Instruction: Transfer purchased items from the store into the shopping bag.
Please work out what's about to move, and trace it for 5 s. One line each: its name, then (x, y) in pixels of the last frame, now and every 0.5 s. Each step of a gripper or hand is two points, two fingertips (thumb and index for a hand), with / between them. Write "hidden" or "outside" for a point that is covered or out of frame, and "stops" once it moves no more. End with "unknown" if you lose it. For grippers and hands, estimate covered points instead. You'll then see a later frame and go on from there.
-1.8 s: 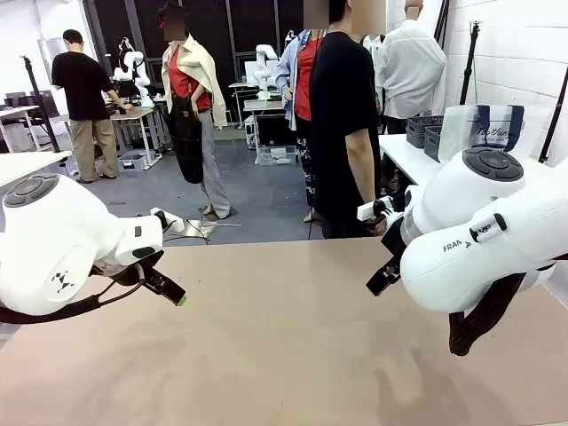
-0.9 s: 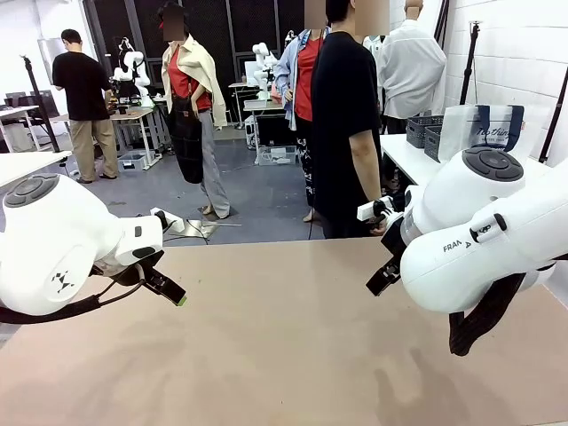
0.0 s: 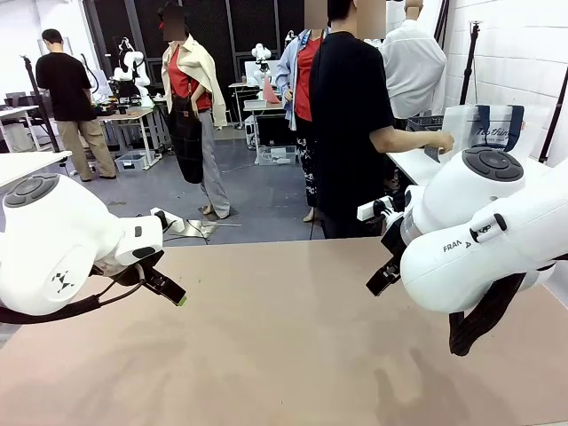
translucent shopping bag with navy handles: (482, 142) (486, 142) (474, 133) (453, 124) (412, 145) (355, 178) (312, 224) (289, 260) stops
hand on the left: (449, 137)/(451, 147) (449, 143)/(451, 155) (439, 141)/(444, 153) (416, 135)/(423, 146) (370, 148)/(375, 162) (315, 166)/(318, 181) (288, 187)/(287, 200) (274, 209)/(269, 221) (269, 224)/(263, 237) stops
hand on the right: outside outside (399, 157)/(394, 166) (407, 154)/(411, 162) (393, 173)/(396, 185) (371, 202)/(370, 217) (344, 228)/(346, 248) (327, 241)/(335, 263) (352, 224)/(358, 241) (377, 228)/(382, 238) (367, 226)/(371, 237)

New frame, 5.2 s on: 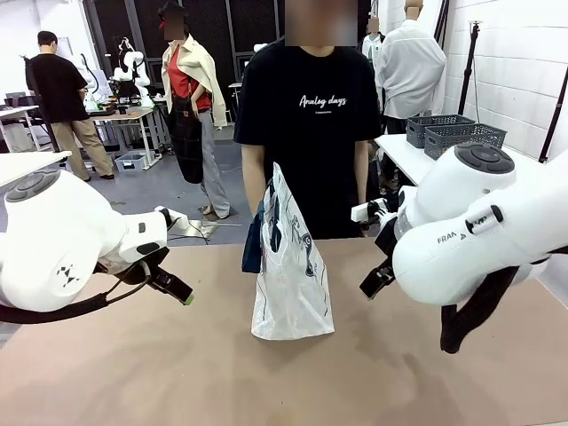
dark grey plastic basket: (464, 143) hidden hidden (464, 143) (464, 143) (464, 143) (466, 141) (480, 136) (498, 151) (486, 198) (468, 238)
hand on the left: (265, 229)/(261, 241) (270, 233)/(266, 245) (323, 226)/(319, 238) (377, 220)/(371, 230) (388, 226)/(382, 236) (375, 234)/(368, 243) (368, 231)/(362, 241) (347, 235)/(340, 245) (328, 237)/(321, 248) outside outside
hand on the right: (360, 225)/(364, 236) (357, 102)/(353, 99) (373, 125)/(373, 128) (390, 149)/(392, 156) (427, 132)/(424, 146) (438, 131)/(435, 148) (438, 130)/(436, 146) (440, 131)/(437, 143) (448, 131)/(439, 148) (438, 157)/(427, 173) (426, 185)/(434, 199)
robot's left gripper: (190, 302)/(162, 287) (195, 265)/(165, 257) (209, 213)/(178, 210) (212, 214)/(181, 211) (231, 202)/(193, 208) (256, 199)/(219, 212) (261, 198)/(224, 212) (266, 203)/(229, 217) (269, 206)/(233, 221) (268, 212)/(232, 227) (267, 216)/(230, 230)
robot's right gripper: (396, 275)/(366, 296) (376, 237)/(343, 254) (340, 187)/(306, 203) (338, 183)/(304, 200) (341, 171)/(302, 184) (316, 169)/(278, 179) (316, 169)/(277, 178) (319, 182)/(281, 191) (316, 172)/(278, 179) (310, 166)/(271, 172) (313, 183)/(275, 190)

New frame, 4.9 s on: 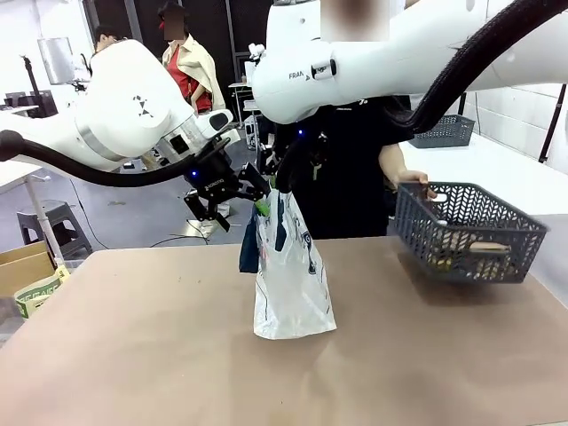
translucent shopping bag with navy handles: (289, 264) (289, 264) (288, 263) (284, 260) (277, 252) (280, 244) (281, 244) (287, 242) (283, 244) (279, 244) (277, 241)
dark grey plastic basket: (469, 233) (466, 258) (462, 270) stops
brown spiral notebook: (463, 245) (457, 263) (453, 273) (453, 274) (453, 274) (454, 272) (469, 230) (439, 143) (383, 161) (349, 171) hidden
yellow tape measure: (443, 262) (436, 295) (431, 305) stops
white marker with blue end: (437, 224) (431, 242) (428, 252) stops
hand on the left: outside (311, 226)/(306, 240) (316, 230)/(310, 241) outside outside outside outside (379, 157)/(379, 180) (360, 170)/(357, 186) (349, 178)/(344, 190) outside
hand on the right: (427, 181)/(434, 195) (425, 202)/(435, 216) (420, 210)/(434, 226) (415, 193)/(437, 209) (409, 253)/(433, 265) (410, 254)/(434, 262) (441, 198)/(456, 206) (434, 132)/(432, 149) (427, 164)/(434, 183) (428, 212)/(440, 228) (441, 281)/(452, 290)
robot's left gripper: (267, 216)/(230, 230) (267, 219)/(231, 233) (265, 223)/(238, 234) (255, 227)/(245, 230) (233, 224)/(232, 225) (221, 230)/(220, 231) (223, 232)/(222, 232) (228, 229)/(227, 230) (208, 229)/(207, 229) (211, 242)/(210, 243) (207, 232)/(206, 232)
robot's right gripper: (311, 180)/(274, 187) (315, 192)/(278, 200) (312, 193)/(281, 199) (304, 200)/(292, 202) (307, 200)/(306, 200) (322, 190)/(322, 190) (320, 191)/(319, 191) (330, 191)/(329, 191) stops

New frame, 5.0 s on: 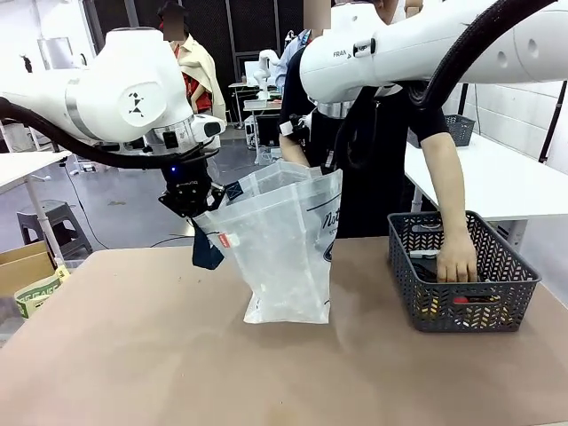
brown spiral notebook: hidden hidden hidden hidden hidden hidden (335, 159) (317, 161) (265, 127) (269, 141) (271, 169)
yellow tape measure: (430, 306) (430, 306) (431, 304) (433, 299) (447, 262) (436, 229) (418, 240) (417, 264) (437, 201) (406, 158) (386, 151)
yellow utility knife: hidden (417, 274) hidden hidden hidden hidden hidden (414, 270) (428, 221) (391, 168) (373, 161)
small black rectangular item: (451, 289) (444, 274) (441, 270) (439, 274) (454, 250) (449, 225) (429, 231) (424, 257) (449, 200) (413, 160) (392, 155)
hand on the left: outside outside outside outside outside outside (328, 160)/(330, 173) (309, 160)/(311, 173) (261, 116)/(257, 132) (254, 125)/(240, 143) (251, 160)/(236, 181)
hand on the right: (441, 281)/(452, 290) (430, 274)/(454, 283) (425, 272)/(453, 283) (424, 274)/(448, 288) (438, 248)/(462, 274) (435, 229)/(448, 250) (414, 227)/(429, 272) (411, 257)/(432, 277) (432, 190)/(441, 225) (404, 148)/(398, 175) (389, 141)/(376, 168)

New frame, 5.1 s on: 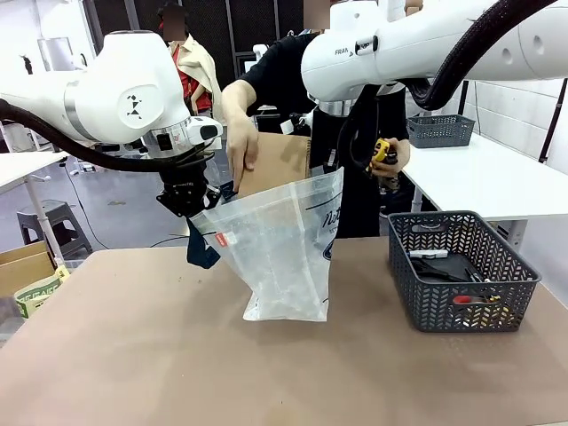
brown spiral notebook: (272, 176) (280, 273) stops
yellow tape measure: (382, 151) (360, 142) (271, 121) (261, 150) (284, 299) (288, 308) stops
yellow utility knife: (371, 162) (357, 157) (264, 137) (248, 169) (282, 297) (295, 310) stops
small black rectangular item: (389, 155) (366, 146) (280, 122) (269, 137) (264, 186) (285, 285) (289, 305) stops
white marker with blue end: (428, 254) (428, 254) (428, 254) (428, 254) (428, 254) (428, 254) (428, 254) (429, 254) (435, 254) (446, 255) (445, 259)
black pliers: (435, 272) (435, 272) (435, 272) (435, 272) (435, 272) (435, 272) (435, 272) (435, 272) (438, 271) (451, 264) (444, 262)
yellow-handled screwdriver: (488, 294) (488, 294) (488, 294) (488, 294) (488, 294) (488, 294) (488, 294) (489, 294) (491, 284) (493, 227) (499, 203)
marker with red and black cap: (491, 287) (491, 287) (491, 287) (491, 287) (491, 287) (491, 287) (491, 287) (489, 288) (484, 277) (486, 215) (496, 193)
hand on the left: (250, 168)/(236, 190) (248, 201)/(231, 209) (228, 161)/(217, 182) (229, 180)/(215, 190) (237, 184)/(223, 192) (269, 173)/(260, 183) (364, 208)/(367, 220) (412, 257)/(419, 270) (417, 266)/(425, 269) (423, 263)/(433, 267) (420, 255)/(431, 260)
hand on the right: (387, 142)/(373, 169) (362, 136)/(354, 158) (276, 107)/(263, 141) (268, 137)/(257, 167) (281, 177)/(261, 176) (292, 143)/(284, 156) (399, 226)/(422, 236) (461, 279)/(489, 284) (468, 269)/(486, 276) (475, 215)/(490, 218) (479, 196)/(491, 200)

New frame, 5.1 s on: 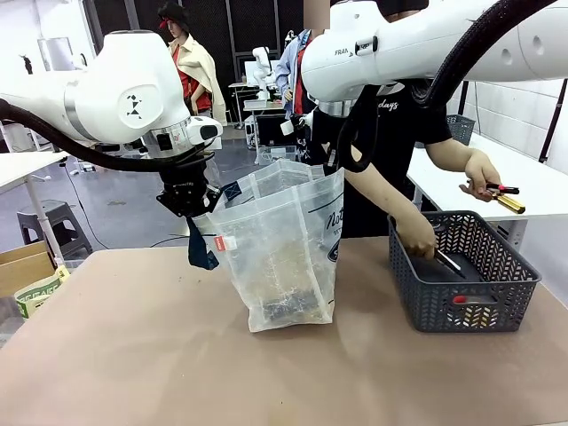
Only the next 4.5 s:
white marker with blue end: (445, 259) (461, 260) (377, 173) (261, 131) (265, 195) (270, 258) (294, 288) stops
black pliers: (443, 262) (448, 251) (364, 172) (256, 130) (252, 152) (249, 174) (262, 242) (279, 302) stops
yellow-handled screwdriver: (500, 198) (497, 193) (429, 170) (288, 138) (274, 148) (261, 158) (273, 226) (293, 311) stops
marker with red and black cap: (498, 189) (494, 185) (435, 166) (299, 131) (283, 152) (268, 173) (265, 236) (265, 296) stops
hand on the left: (419, 254)/(430, 258) (428, 255)/(441, 257) (359, 174)/(360, 182) (264, 122)/(256, 137) (260, 142)/(247, 163) (256, 162)/(239, 190) (288, 158)/(279, 179) (350, 178)/(351, 188) (428, 281)/(445, 290) (446, 296)/(465, 303)
hand on the right: (479, 192)/(491, 197) (477, 188)/(488, 193) (422, 162)/(436, 169) (296, 135)/(293, 145) (282, 145)/(279, 158) (267, 155)/(265, 172) (335, 183)/(342, 199) (437, 234)/(455, 245) (463, 272)/(480, 282) (453, 264)/(467, 276)

